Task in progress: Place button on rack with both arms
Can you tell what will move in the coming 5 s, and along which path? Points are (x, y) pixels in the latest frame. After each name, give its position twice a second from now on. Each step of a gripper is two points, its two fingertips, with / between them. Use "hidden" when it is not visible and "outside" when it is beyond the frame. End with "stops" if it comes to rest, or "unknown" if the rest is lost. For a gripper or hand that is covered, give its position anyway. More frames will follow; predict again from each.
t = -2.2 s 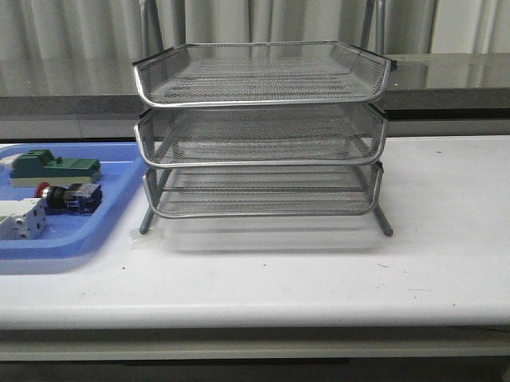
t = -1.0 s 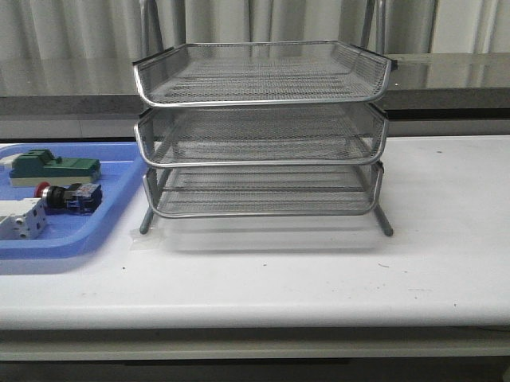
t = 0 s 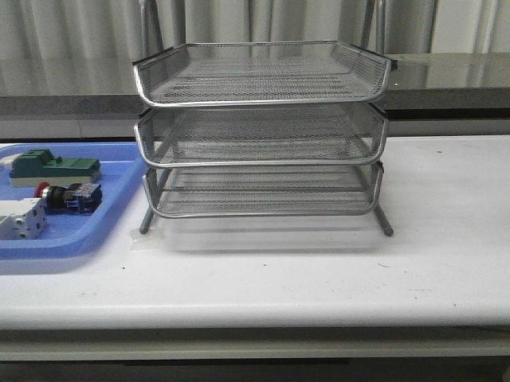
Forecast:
silver mesh rack tray: (261, 135) (261, 135) (261, 135) (261, 135) (261, 135) (261, 134) (259, 140) (260, 158) (261, 170) stops
robot's right gripper: outside outside (445, 113)/(484, 146) (391, 118)/(420, 151) (360, 136)/(385, 166) (358, 150)/(367, 162) (358, 162)/(364, 170) (386, 208)/(393, 218) (407, 217)/(423, 233) (432, 203)/(472, 229) outside

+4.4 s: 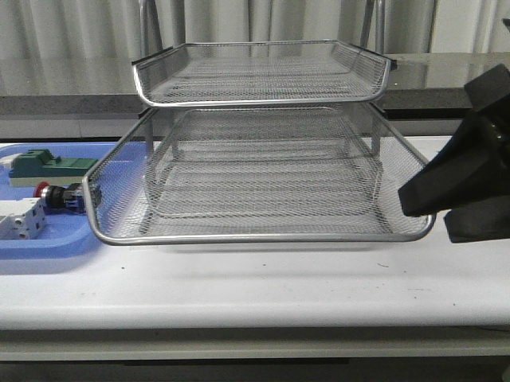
robot's right gripper: (418, 201)/(456, 229) outside outside outside stops

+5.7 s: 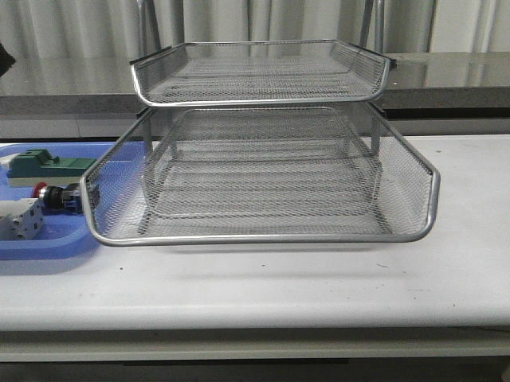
red-capped push button: (69, 197) (69, 197) (69, 197) (69, 197) (69, 197) (69, 197) (69, 197) (64, 193) (32, 141) (41, 74) (88, 16)
robot's left gripper: outside (11, 119)/(30, 139) (53, 160)/(60, 183) (67, 185)/(72, 209) (72, 189)/(75, 213) (75, 184)/(78, 209) (78, 200)/(81, 224) (78, 208)/(80, 221) (47, 153)/(52, 164) (12, 65)/(18, 72) (90, 4)/(96, 10)

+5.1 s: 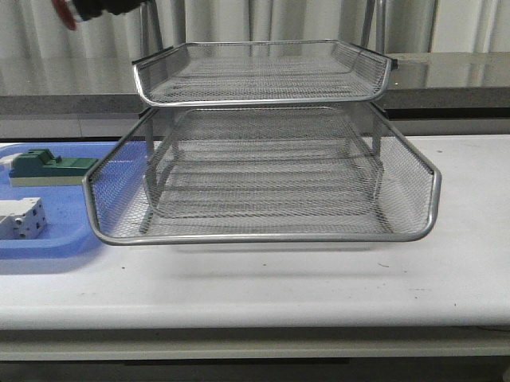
red-capped push button: (97, 5) (203, 73) (233, 154) (252, 175) stops
robot's left gripper: (124, 6)/(129, 12) (230, 89)/(234, 99) (250, 156)/(255, 169) (249, 153)/(257, 173) (265, 115)/(280, 129) outside outside outside outside outside outside

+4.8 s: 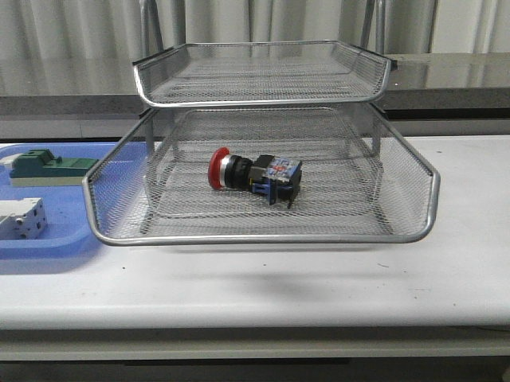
red-capped push button: (255, 177) (255, 177) (255, 177) (255, 177) (255, 177) (255, 177) (255, 177) (255, 177) (256, 164) (258, 142) (258, 135)
silver mesh rack tray: (261, 174) (261, 174) (261, 174) (261, 174) (261, 174) (261, 174) (261, 174) (261, 174) (261, 163) (261, 145) (261, 140)
robot's right gripper: outside outside outside outside outside (501, 220)/(501, 220) (361, 276)/(361, 276) (295, 310)/(295, 310) (278, 251)/(278, 251) (304, 207)/(304, 207) (303, 194)/(303, 194)

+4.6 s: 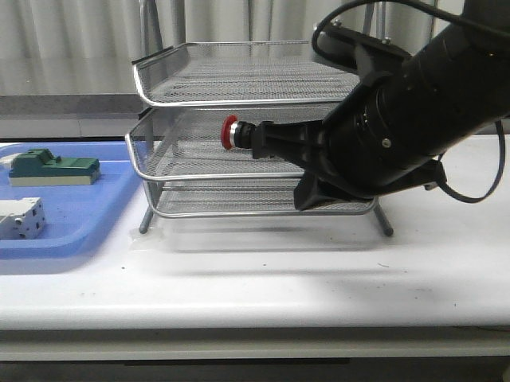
robot's right gripper: (303, 197)/(303, 197) (304, 199)/(304, 199) (333, 133)/(333, 133) outside outside outside outside outside outside outside outside

